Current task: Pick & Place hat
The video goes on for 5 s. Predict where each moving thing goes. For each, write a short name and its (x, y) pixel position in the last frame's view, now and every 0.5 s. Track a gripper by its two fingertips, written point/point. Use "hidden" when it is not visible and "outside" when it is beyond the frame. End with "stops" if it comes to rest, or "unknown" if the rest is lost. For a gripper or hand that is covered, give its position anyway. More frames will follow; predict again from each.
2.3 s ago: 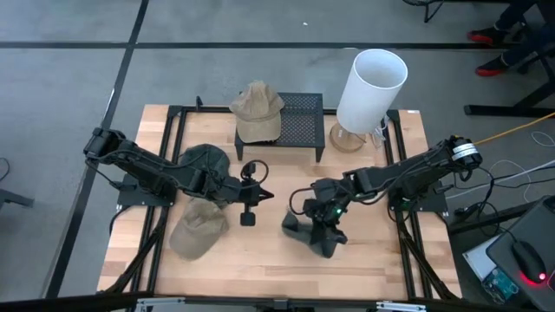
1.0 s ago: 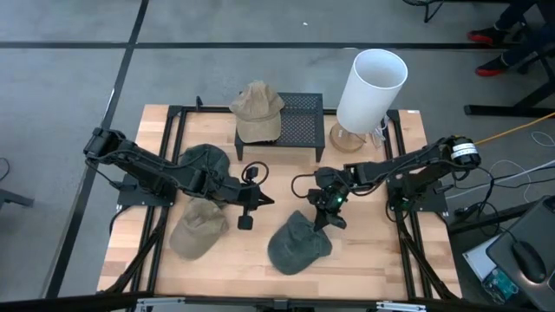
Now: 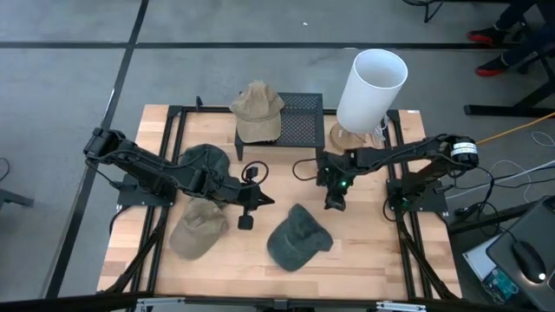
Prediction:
dark green cap: (298, 238) (298, 238) (298, 238) (298, 238) (298, 238) (298, 238) (298, 238) (299, 238) (299, 238) (301, 232) (301, 218)
robot's left gripper: (274, 202)/(274, 202) (276, 204)/(276, 204) (280, 217)/(280, 217) (287, 227)/(287, 227) (287, 226)/(286, 226) (286, 227)/(286, 227) (287, 224)/(287, 224) (287, 224)/(287, 225) (284, 224)/(284, 224) (273, 207)/(273, 208) (267, 199)/(267, 199)
robot's right gripper: (325, 209)/(326, 203) (335, 210)/(336, 204) (335, 216)/(336, 210) (322, 211)/(324, 205) (318, 216)/(319, 210) (315, 223)/(315, 217) (311, 226)/(310, 219) (309, 227)/(309, 220) (312, 222)/(312, 220) (309, 209)/(309, 207) (310, 202)/(310, 200)

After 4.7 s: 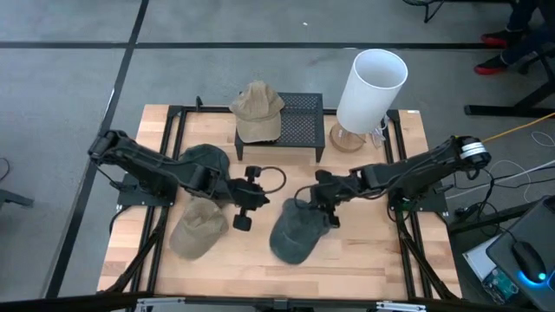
dark green cap: (300, 230) (303, 207) (307, 190) (300, 167) (303, 146) (305, 128) (299, 120) stops
robot's left gripper: (270, 202)/(270, 202) (265, 198)/(265, 199) (266, 198)/(266, 199) (266, 198)/(266, 198) (266, 198)/(266, 198) (266, 198)/(266, 198) (270, 198)/(270, 198) (270, 198)/(270, 198) (270, 191)/(270, 191) (262, 172)/(262, 172) (238, 166)/(238, 166)
robot's right gripper: (309, 207)/(309, 205) (310, 194)/(310, 192) (308, 190)/(308, 188) (306, 151)/(305, 149) (309, 123)/(309, 121) (310, 101)/(310, 98) (300, 99)/(300, 96) (304, 88)/(305, 84) (306, 90)/(313, 76) (302, 106)/(307, 90) (307, 150)/(307, 135)

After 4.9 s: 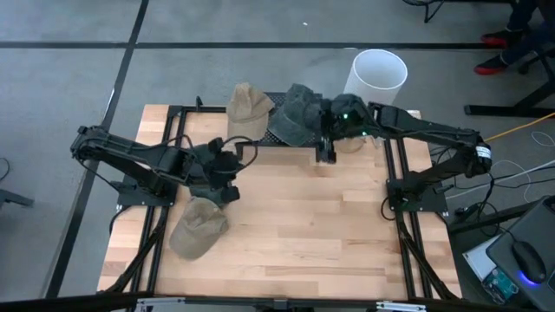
dark green cap: (206, 175) (206, 175) (206, 175) (206, 175) (206, 175) (206, 175) (225, 185) (255, 180) (277, 174) (290, 169) (276, 174)
tan cap: (199, 229) (199, 229) (199, 229) (199, 229) (199, 229) (199, 229) (205, 239) (208, 241) stops
robot's left gripper: (244, 166)/(245, 166) (222, 168)/(222, 168) (212, 181)/(212, 181) (211, 185)/(211, 185) (210, 180)/(212, 186) (209, 182)/(212, 189) (229, 197)/(229, 197) (256, 202)/(256, 202) (271, 184)/(271, 184) (287, 185)/(287, 185) (284, 193)/(285, 194)
robot's right gripper: (305, 142)/(306, 127) (316, 169)/(316, 156) (323, 188)/(324, 178) (310, 214)/(309, 203) (309, 216)/(309, 205) (308, 220)/(307, 208) (308, 221)/(307, 209) (308, 223)/(307, 212) (300, 213)/(301, 201) (292, 211)/(294, 198) (296, 197)/(297, 194)

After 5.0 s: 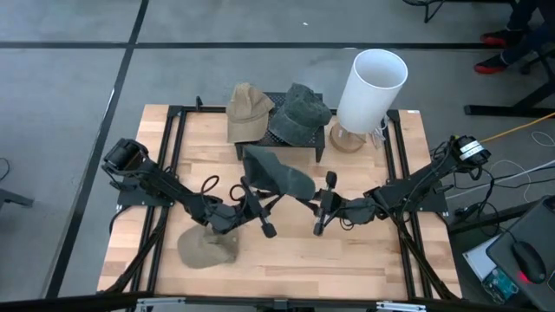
dark green cap: (276, 174) (284, 187) (284, 235) (283, 253) (280, 259) (274, 246) (274, 249) (274, 256) (275, 263) (277, 210) (279, 182)
robot's left gripper: (284, 193)/(285, 194) (258, 188)/(262, 196) (249, 187)/(252, 194) (274, 238)/(271, 244) (269, 263)/(267, 264) (274, 263)/(274, 263) (250, 280)/(250, 280) (253, 269)/(252, 269) (269, 231)/(266, 232) (266, 207)/(266, 209) (258, 196)/(259, 197)
robot's right gripper: (296, 197)/(297, 194) (310, 205)/(310, 204) (320, 241)/(319, 240) (322, 248)/(322, 247) (318, 253)/(318, 252) (308, 239)/(308, 239) (306, 233)/(305, 232) (314, 249)/(313, 249) (314, 249)/(313, 249) (307, 222)/(307, 221) (308, 193)/(309, 192)

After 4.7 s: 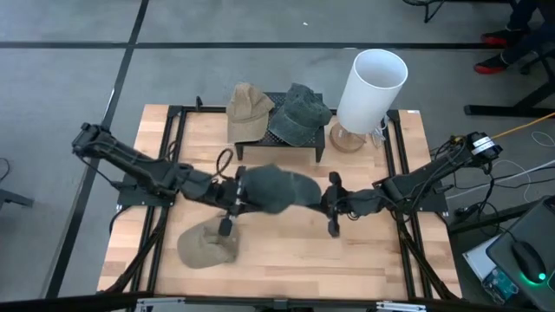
dark green cap: (277, 189) (280, 178) (283, 166) (283, 166) (283, 168) (284, 172) (283, 187) (278, 201) (258, 216) (266, 212) (273, 208)
robot's left gripper: (265, 208)/(265, 209) (250, 184)/(250, 184) (250, 179)/(251, 180) (248, 172)/(253, 181) (253, 164)/(261, 176) (261, 174)/(264, 181) (264, 196)/(264, 198) (259, 221)/(257, 223) (250, 213)/(249, 216) (266, 194)/(265, 195) (280, 195)/(280, 196)
robot's right gripper: (306, 206)/(306, 205) (310, 186)/(310, 185) (308, 189)/(309, 188) (308, 189)/(308, 188) (308, 190)/(308, 189) (307, 190)/(308, 190) (306, 197)/(307, 196) (305, 218)/(304, 215) (302, 201)/(303, 190) (298, 205)/(299, 183) (286, 209)/(285, 186)

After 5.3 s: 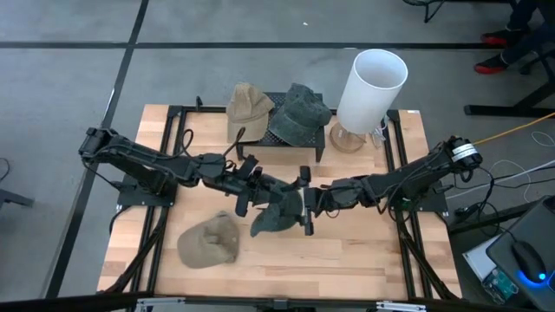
dark green cap: (277, 206) (283, 200) (289, 194) (291, 173) (290, 130) (282, 109) (283, 110) (286, 111) (286, 111) (282, 111) (280, 110)
robot's left gripper: (283, 196)/(282, 198) (276, 201)/(274, 204) (262, 172)/(261, 175) (253, 163)/(252, 166) (255, 159)/(255, 162) (262, 159)/(263, 159) (272, 144)/(274, 150) (267, 150)/(268, 151) (265, 141)/(267, 147) stops
robot's right gripper: (276, 212)/(276, 190) (281, 201)/(281, 200) (293, 199)/(293, 198) (290, 173)/(290, 172) (300, 113)/(301, 113) (289, 105)/(289, 104) (289, 104)/(289, 104) (299, 108)/(300, 108) (297, 105)/(297, 104) (293, 106)/(293, 105) (286, 106)/(287, 106)

